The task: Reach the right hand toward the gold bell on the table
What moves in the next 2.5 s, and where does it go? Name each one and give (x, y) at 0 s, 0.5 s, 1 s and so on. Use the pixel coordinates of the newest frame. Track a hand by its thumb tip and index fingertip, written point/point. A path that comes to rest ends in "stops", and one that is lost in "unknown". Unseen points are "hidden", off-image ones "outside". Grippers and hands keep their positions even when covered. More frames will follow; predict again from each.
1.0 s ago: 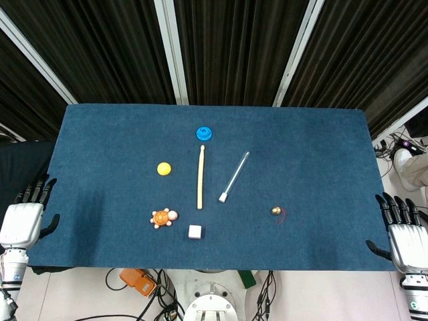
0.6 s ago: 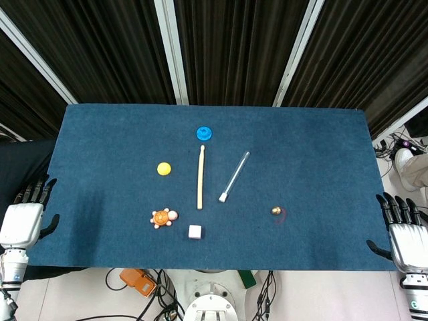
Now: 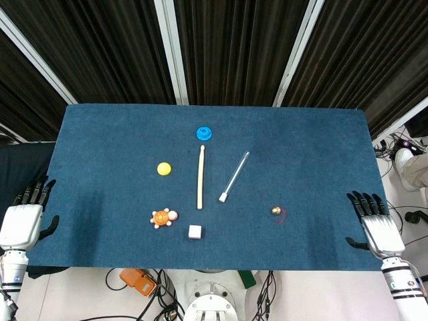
gold bell with red string: (278, 213) (278, 213) (278, 213) (277, 213) (276, 210) (275, 200)
right robot hand: (347, 239)/(348, 195) (309, 227)/(303, 195) (291, 221)/(284, 196) (280, 220)/(273, 200) (276, 215)/(273, 202) (276, 205)/(274, 193)

